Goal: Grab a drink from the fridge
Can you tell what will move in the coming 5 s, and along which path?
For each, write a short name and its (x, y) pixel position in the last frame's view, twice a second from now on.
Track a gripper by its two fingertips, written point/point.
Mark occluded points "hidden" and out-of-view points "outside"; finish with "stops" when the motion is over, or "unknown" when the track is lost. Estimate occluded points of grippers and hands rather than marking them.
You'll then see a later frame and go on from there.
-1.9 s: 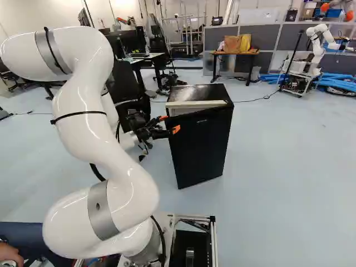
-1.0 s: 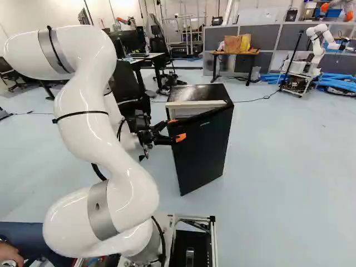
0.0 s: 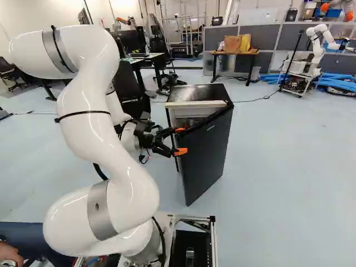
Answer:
black mini fridge door: (205, 154) (208, 157) (210, 160) (211, 160) (219, 164) (233, 164) (235, 164) stops
black gripper with orange fingertips: (185, 129)/(187, 150) (189, 136)/(185, 160) (193, 142)/(181, 166) (195, 142)/(182, 165) (199, 138)/(185, 160) (201, 135)/(187, 158) (211, 130)/(197, 152) (219, 125)/(209, 148) (224, 124)/(218, 146) (229, 125)/(224, 147) (234, 126)/(231, 147)

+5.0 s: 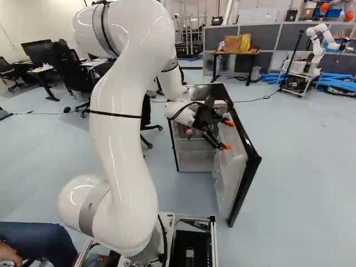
black mini fridge door: (236, 164) (246, 163) (249, 163) stops
black gripper with orange fingertips: (234, 126)/(231, 147) (240, 128)/(238, 151) (241, 127)/(241, 149) (236, 125)/(241, 146) (224, 123)/(236, 141) (212, 122)/(229, 138) (201, 122)/(221, 136) (189, 124)/(212, 133) (183, 126)/(205, 130) stops

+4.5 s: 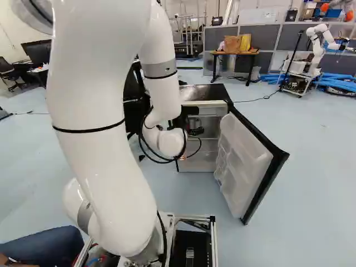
black gripper with orange fingertips: (182, 125)/(203, 129) (184, 125)/(205, 128) (186, 125)/(206, 128) (188, 125)/(207, 128) (189, 126)/(207, 129) (189, 129)/(206, 132) (188, 132)/(205, 134) (187, 134)/(203, 136) (186, 136)/(201, 138) stops

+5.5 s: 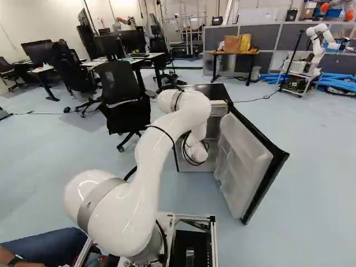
black gripper with orange fingertips: (185, 136)/(201, 139) (185, 136)/(201, 139) (185, 136)/(201, 139) (185, 136)/(201, 139) (185, 136)/(201, 139) (185, 136)/(201, 139) (184, 136)/(200, 138) (183, 135)/(198, 137) (182, 134)/(197, 136) (182, 133)/(196, 135) (181, 131)/(195, 134)

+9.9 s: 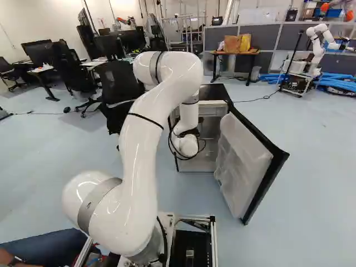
red drink can: hidden hidden (193, 129) (194, 128) (195, 126) (195, 122) (195, 116) (195, 110) (195, 103) (195, 98) (195, 93)
black gripper with orange fingertips: (186, 129)/(194, 130) (187, 129)/(196, 130) (189, 129)/(199, 130) (189, 127)/(200, 129) (190, 125)/(201, 126) (189, 121)/(201, 122) (189, 115)/(201, 117) (189, 109)/(201, 111) (189, 102)/(201, 104) (189, 97)/(202, 98) (189, 92)/(202, 93)

